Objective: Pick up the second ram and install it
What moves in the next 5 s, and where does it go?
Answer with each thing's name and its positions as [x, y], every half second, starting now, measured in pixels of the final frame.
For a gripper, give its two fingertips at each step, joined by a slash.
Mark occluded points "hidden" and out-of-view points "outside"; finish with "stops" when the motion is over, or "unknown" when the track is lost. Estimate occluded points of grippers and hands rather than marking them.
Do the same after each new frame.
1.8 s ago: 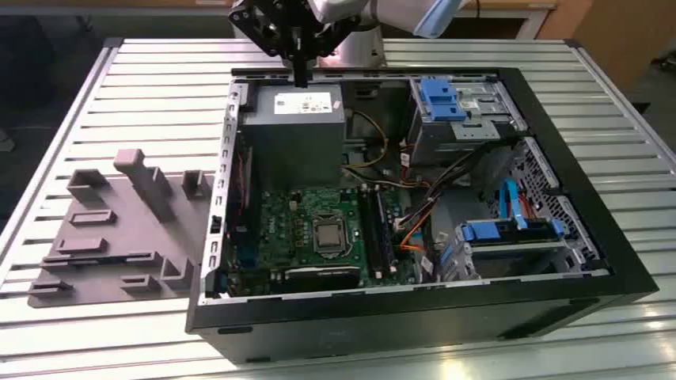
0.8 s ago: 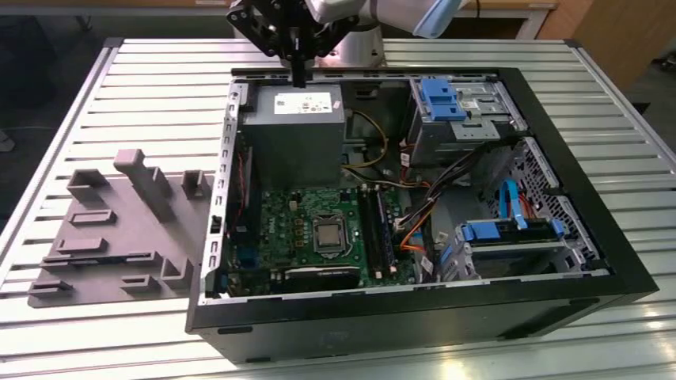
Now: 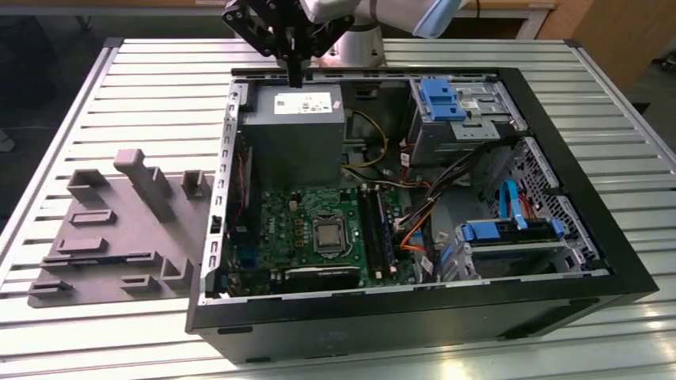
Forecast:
gripper: [298, 87]/[297, 87] [295, 87]/[295, 87] [293, 87]/[293, 87] [291, 87]/[291, 87] [288, 87]/[288, 87] [285, 87]/[285, 87] [283, 87]/[283, 87] [280, 87]/[280, 87] [277, 88]/[277, 88] [274, 88]/[274, 88] [271, 88]/[271, 88]

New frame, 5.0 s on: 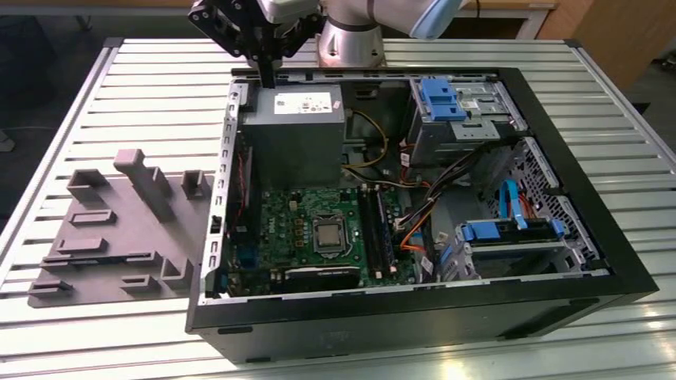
gripper: [271, 88]/[271, 88] [269, 88]/[268, 88] [266, 88]/[266, 88] [263, 88]/[262, 88] [259, 88]/[258, 88] [255, 88]/[254, 88] [251, 88]/[251, 88] [248, 88]/[248, 88] [243, 88]/[242, 88] [239, 89]/[239, 89] [236, 89]/[236, 89]

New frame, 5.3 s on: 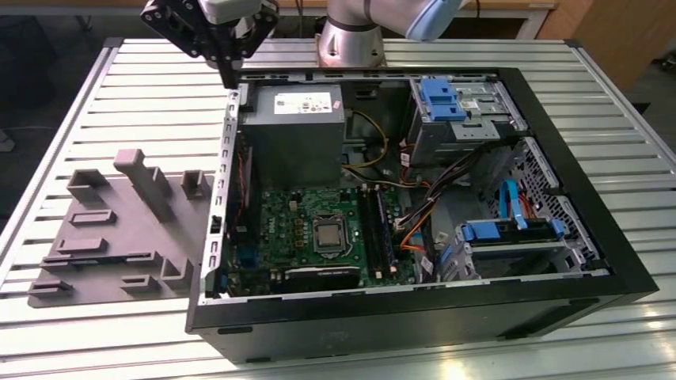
gripper: [234, 89]/[234, 89] [231, 89]/[230, 89] [227, 89]/[227, 89] [223, 89]/[223, 89] [220, 89]/[220, 89] [217, 89]/[216, 89] [214, 89]/[214, 89] [212, 89]/[212, 89] [210, 89]/[210, 89] [207, 89]/[207, 89] [203, 89]/[203, 89]

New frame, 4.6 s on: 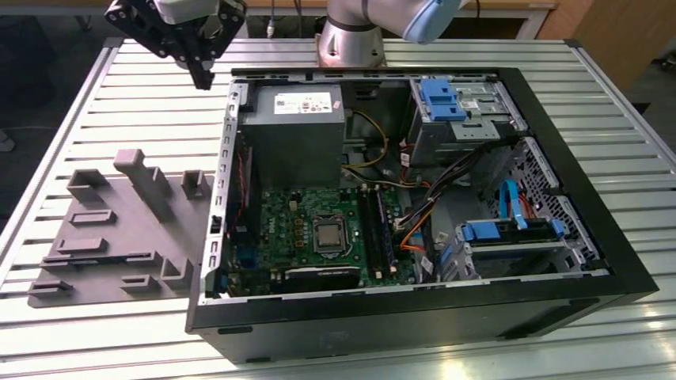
gripper: [206, 89]/[206, 89] [203, 89]/[202, 89] [198, 89]/[197, 89] [193, 90]/[193, 90] [189, 90]/[188, 90] [184, 90]/[184, 90] [180, 90]/[180, 90] [176, 90]/[176, 90] [171, 90]/[171, 90] [167, 90]/[166, 90] [163, 90]/[162, 90]

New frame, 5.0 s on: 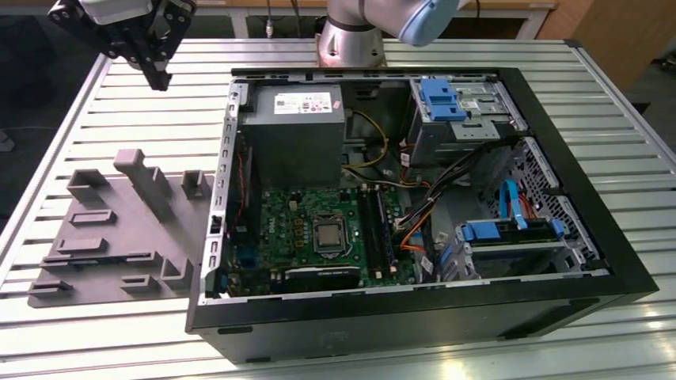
gripper: [163, 90]/[162, 90] [158, 90]/[158, 90] [154, 91]/[153, 91] [148, 91]/[148, 91] [143, 91]/[143, 91] [138, 91]/[138, 91] [134, 91]/[133, 91] [129, 91]/[128, 91] [124, 91]/[124, 91] [121, 92]/[120, 92] [118, 93]/[118, 93]

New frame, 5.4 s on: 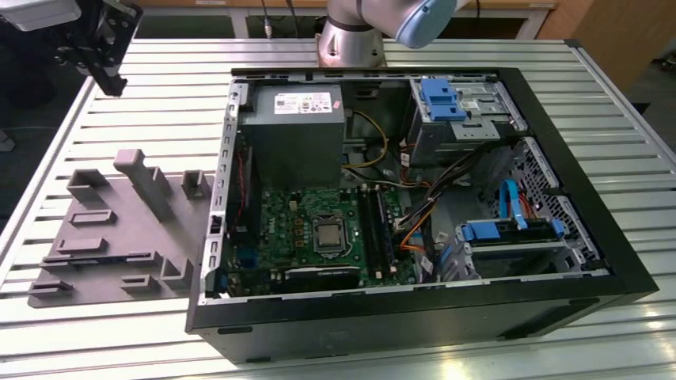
gripper: [117, 96]/[116, 96] [115, 99]/[115, 99] [114, 102]/[113, 102] [113, 104]/[112, 104] [112, 106]/[111, 106] [111, 108]/[110, 108] [109, 109]/[109, 109] [108, 111]/[108, 111] stops

